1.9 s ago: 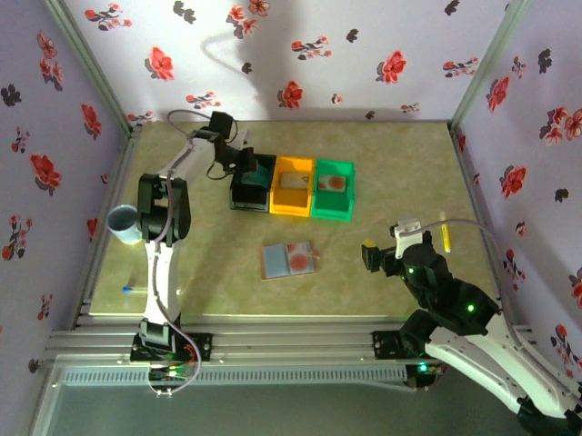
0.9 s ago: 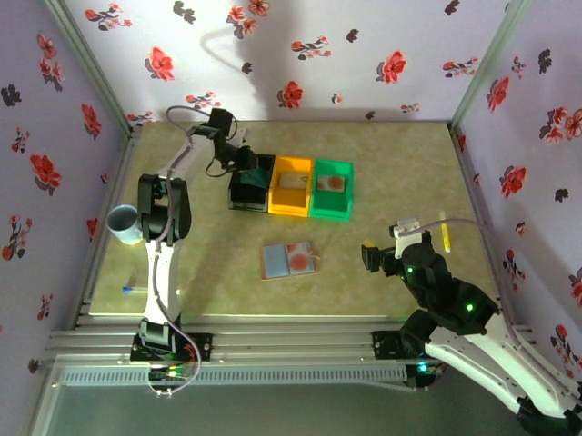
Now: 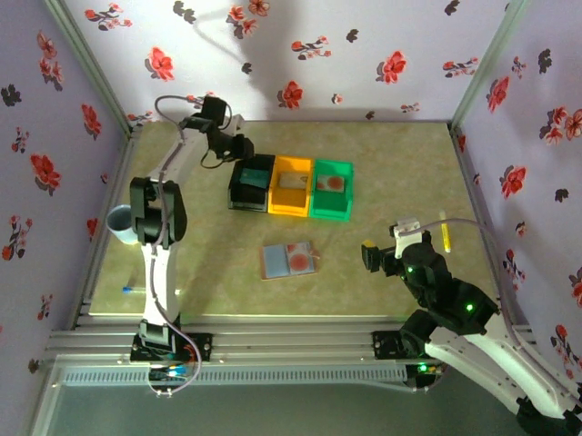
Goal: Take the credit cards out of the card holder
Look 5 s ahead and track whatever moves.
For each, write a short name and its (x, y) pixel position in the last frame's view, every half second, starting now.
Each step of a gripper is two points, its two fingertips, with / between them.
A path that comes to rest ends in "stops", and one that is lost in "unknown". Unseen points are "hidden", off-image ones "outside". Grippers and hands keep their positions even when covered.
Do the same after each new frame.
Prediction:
robot's left gripper: (245, 156)/(251, 155) (244, 175)/(270, 169) (240, 189)/(273, 187) (236, 204)/(268, 205) (237, 222)/(267, 220) (242, 235)/(272, 231) (247, 245)/(276, 238) (260, 250)/(286, 241) (272, 253)/(294, 243) (271, 256)/(290, 246) (270, 259)/(288, 248)
robot's right gripper: (369, 241)/(405, 231) (367, 241)/(403, 232) (363, 240)/(399, 230) (357, 241)/(392, 230) (344, 236)/(378, 230) (328, 238)/(362, 234) (320, 245)/(352, 240) (312, 250)/(341, 247) (308, 251)/(333, 252) (307, 255)/(324, 257) (308, 259)/(312, 259)

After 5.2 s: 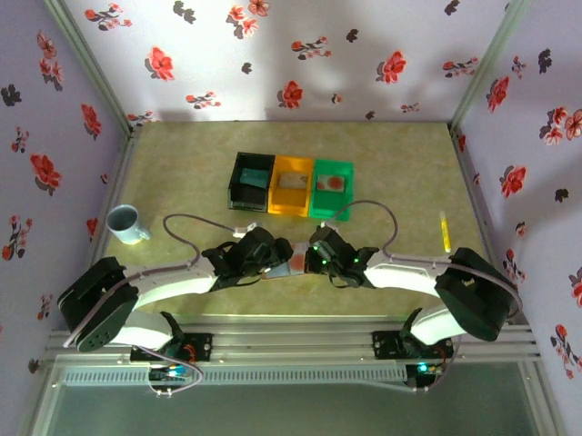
robot's left gripper: (270, 259)/(288, 249) (274, 258)/(291, 248) (279, 257)/(294, 249) (286, 257)/(297, 251) (291, 257)/(300, 253) (289, 260)/(297, 255) (287, 263)/(295, 259) (286, 264)/(293, 260) stops

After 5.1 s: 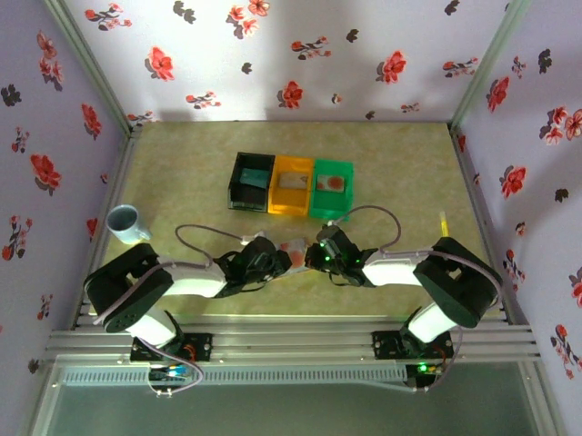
robot's left gripper: (284, 263)/(289, 260) (284, 262)/(288, 259) (284, 262)/(288, 259) (284, 261)/(287, 259) (283, 261)/(286, 260) (283, 261)/(285, 260) (282, 259)/(283, 259) (281, 259)/(281, 259) (277, 259)/(281, 256) (272, 257)/(280, 251) (275, 253)/(282, 248)

